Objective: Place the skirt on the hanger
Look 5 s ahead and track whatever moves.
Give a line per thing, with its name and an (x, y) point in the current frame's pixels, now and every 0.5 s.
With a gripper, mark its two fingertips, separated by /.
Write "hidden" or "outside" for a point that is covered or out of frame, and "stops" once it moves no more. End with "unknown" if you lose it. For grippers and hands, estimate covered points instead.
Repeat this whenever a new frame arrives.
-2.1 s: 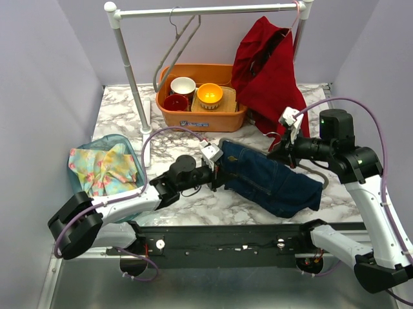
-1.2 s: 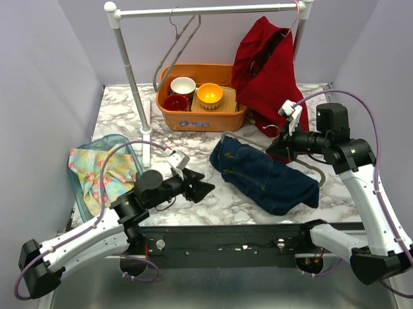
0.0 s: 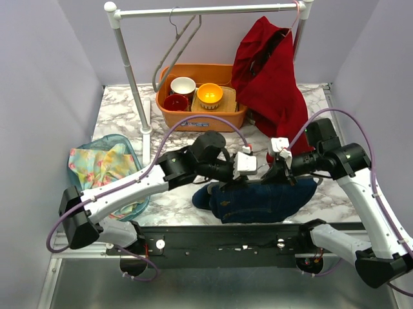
blue denim skirt: (254, 201) (243, 204) (228, 205) (233, 176) (241, 121) (246, 82) (241, 69) (245, 74) (248, 80) stops
grey hanger: (265, 183) (250, 188) (233, 187) (238, 155) (252, 97) (261, 56) (258, 41) (256, 45) (257, 49) stops
robot's left gripper: (250, 186)/(250, 186) (232, 192)/(232, 192) (219, 195)/(219, 195) (184, 153)/(201, 174) (169, 159)/(188, 176) (168, 159)/(187, 176) (167, 158)/(186, 175) (169, 159)/(188, 175) (158, 160)/(180, 164) (121, 164)/(136, 154) (128, 158)/(130, 156)
robot's right gripper: (261, 180)/(261, 180) (263, 195)/(260, 179) (261, 191)/(261, 190) (269, 172)/(269, 172) (279, 116)/(279, 116) (274, 77)/(274, 77) (263, 58)/(263, 58) (256, 67)/(269, 64) (262, 163)/(272, 136) (253, 193)/(255, 169) (253, 193)/(255, 169)

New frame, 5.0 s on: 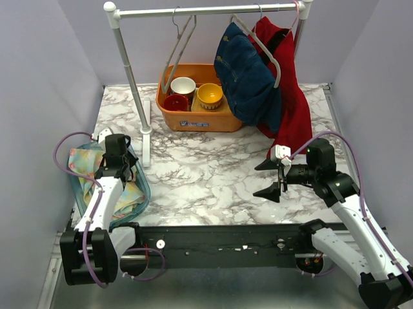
pastel floral skirt: (106, 178) (116, 175) (131, 138) (157, 158) (188, 184) (244, 178) (233, 185) (229, 187) (228, 187) (227, 188) (231, 182)
robot's left gripper: (128, 157)/(129, 157) (110, 126)/(110, 126) (96, 84)/(96, 84) (158, 100)/(158, 100) (238, 143)/(238, 143) (262, 133)/(262, 133) (215, 172)/(215, 172) (197, 189)/(197, 189) (191, 186)/(191, 186) (190, 185)/(190, 185) (187, 173)/(187, 173)
robot's right gripper: (253, 193)/(255, 169) (253, 193)/(255, 169) (253, 192)/(254, 168) (252, 191)/(254, 168) (253, 188)/(256, 166) (254, 185)/(258, 163) (258, 187)/(262, 164) (267, 200)/(266, 178) (263, 191)/(259, 172) (260, 182)/(260, 182) (271, 152)/(271, 152)

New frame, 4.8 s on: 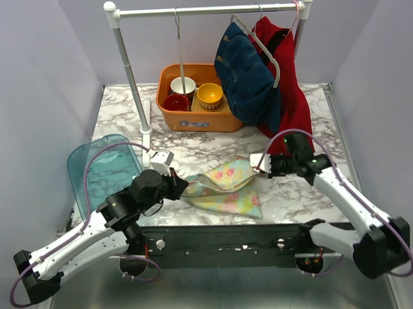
pastel floral skirt: (226, 189) (237, 173) (235, 184) (234, 195) (234, 197) stops
grey hanger: (181, 51) (181, 51) (182, 51) (182, 51) (182, 51) (183, 50) (183, 50) (184, 50) (184, 50) (181, 46) (174, 41)
robot's left gripper: (188, 182)/(188, 182) (188, 157)/(188, 157) (181, 156)/(181, 156) (185, 167)/(185, 167) (185, 167)/(185, 167) (181, 182)/(190, 179) (176, 151)/(191, 153) (172, 86)/(191, 79) (184, 53)/(202, 40) (181, 62)/(191, 56) (182, 64)/(182, 64)
robot's right gripper: (264, 168)/(264, 168) (293, 156)/(293, 156) (291, 162)/(291, 162) (269, 152)/(269, 152) (271, 170)/(271, 170) (275, 193)/(276, 181) (261, 185)/(262, 171) (255, 187)/(254, 173) stops

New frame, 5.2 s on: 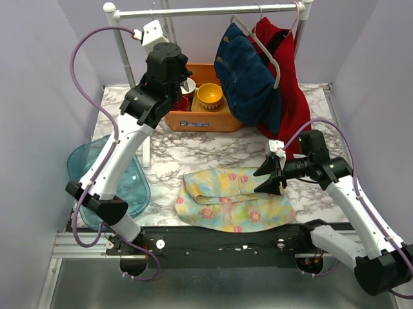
grey hanger: (172, 40) (172, 43) (172, 49) (177, 84) (195, 147) (216, 187) (230, 200) (232, 201) (229, 196) (221, 196) (216, 196)
robot's left gripper: (178, 61)/(178, 61) (176, 57)/(176, 57) (170, 74)/(170, 74) (171, 97)/(171, 97) (182, 167)/(182, 167) (198, 199)/(198, 199) (210, 205)/(210, 205) (210, 206)/(210, 206) (203, 186)/(211, 199) (195, 192)/(204, 200) (193, 195)/(204, 199)
robot's right gripper: (254, 189)/(253, 175) (254, 189)/(253, 175) (254, 190)/(253, 175) (254, 190)/(253, 175) (257, 194)/(255, 179) (259, 186)/(257, 169) (259, 198)/(255, 182) (255, 198)/(253, 192) (250, 194)/(250, 194) (236, 198)/(236, 198) (234, 195)/(234, 195)

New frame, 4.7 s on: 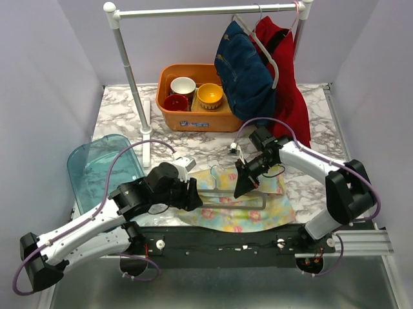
pastel floral skirt: (234, 200) (234, 200) (231, 202) (224, 203) (224, 202) (225, 202) (225, 203) (225, 204) (225, 206) (226, 203) (226, 187)
grey hanger: (216, 197) (217, 195) (220, 191) (229, 186) (230, 187) (230, 188) (230, 188) (230, 189) (230, 190) (229, 183) (232, 167)
robot's left gripper: (193, 198)/(202, 203) (193, 196)/(201, 199) (189, 185)/(189, 185) (165, 186)/(165, 186) (170, 170)/(184, 174) (221, 194)/(227, 211) (222, 191)/(227, 203) (222, 194)/(223, 195) (224, 191)/(224, 191) (224, 188)/(224, 188) (229, 199)/(229, 199)
robot's right gripper: (234, 196)/(234, 196) (234, 194)/(234, 194) (237, 190)/(237, 190) (246, 185)/(246, 185) (247, 186)/(247, 186) (247, 188)/(247, 188) (246, 188)/(246, 188) (246, 189)/(246, 189) (246, 189)/(246, 189) (248, 185)/(248, 185) (254, 169)/(254, 169)

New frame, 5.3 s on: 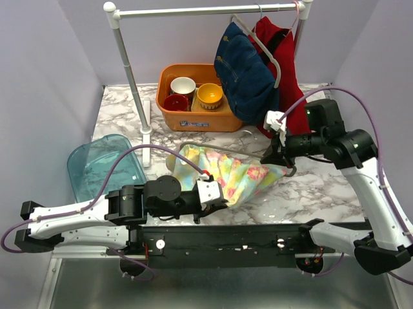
pastel floral skirt: (223, 175) (227, 185) (230, 194) (234, 204) (231, 209) (226, 211) (211, 197) (214, 189) (214, 187) (214, 187) (214, 175)
grey hanger: (236, 158) (237, 169) (239, 179) (240, 189) (236, 192) (229, 193) (206, 182) (208, 173) (207, 171) (206, 172) (201, 167)
robot's left gripper: (228, 206)/(228, 206) (230, 223)/(230, 223) (205, 189)/(213, 217) (218, 169)/(226, 197) (232, 194)/(232, 206) (219, 199)/(219, 199) (201, 188)/(201, 188) (202, 179)/(202, 179) (201, 177)/(201, 177) (202, 177)/(202, 177) (194, 172)/(194, 172)
robot's right gripper: (261, 159)/(261, 159) (263, 158)/(263, 158) (264, 166)/(264, 166) (264, 185)/(264, 185) (264, 191)/(264, 191) (260, 192)/(259, 176) (252, 185)/(254, 168) (247, 182)/(246, 168) (246, 176)/(246, 162) (244, 167)/(243, 160) (253, 152)/(253, 152)

